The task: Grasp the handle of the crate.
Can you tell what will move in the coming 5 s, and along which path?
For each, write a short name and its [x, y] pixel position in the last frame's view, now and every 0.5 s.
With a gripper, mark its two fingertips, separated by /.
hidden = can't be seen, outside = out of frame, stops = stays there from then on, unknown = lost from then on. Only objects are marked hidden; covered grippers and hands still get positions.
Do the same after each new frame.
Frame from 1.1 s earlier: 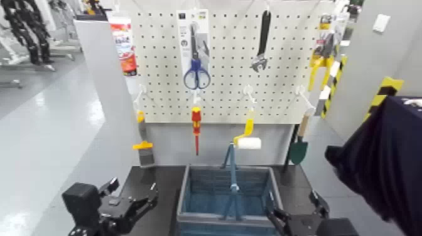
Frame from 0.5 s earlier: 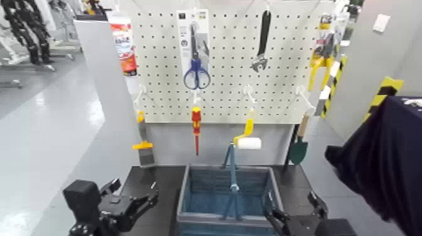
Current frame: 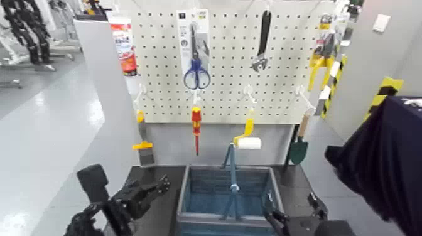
robot's left gripper: [139, 184]/[167, 179] [170, 178]/[191, 171] [191, 172]/[205, 160] [209, 169]/[219, 153] [220, 170]/[226, 150] [225, 169]/[229, 146] [229, 171]/[234, 148] [238, 167]/[240, 157] [239, 163]/[239, 161] [241, 167]/[242, 165] [245, 171]/[245, 170]
robot's right gripper: [269, 200]/[310, 197] [267, 200]/[309, 198] [265, 201]/[306, 198] [264, 200]/[305, 198] [261, 198]/[301, 196] [259, 196]/[299, 194] [257, 194]/[298, 191] [258, 193]/[298, 191] [258, 194]/[299, 191] [260, 195]/[300, 193] [262, 197]/[303, 196]

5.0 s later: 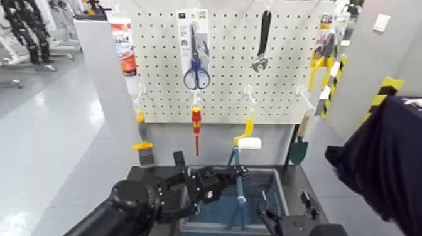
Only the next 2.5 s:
blue crate with handle: [233, 203] [234, 208] [235, 212] [235, 213] [232, 214] [230, 215]
robot's left gripper: [245, 171]/[245, 170] [244, 174]/[244, 173] [243, 181]/[243, 180] [240, 186]/[240, 184] stops

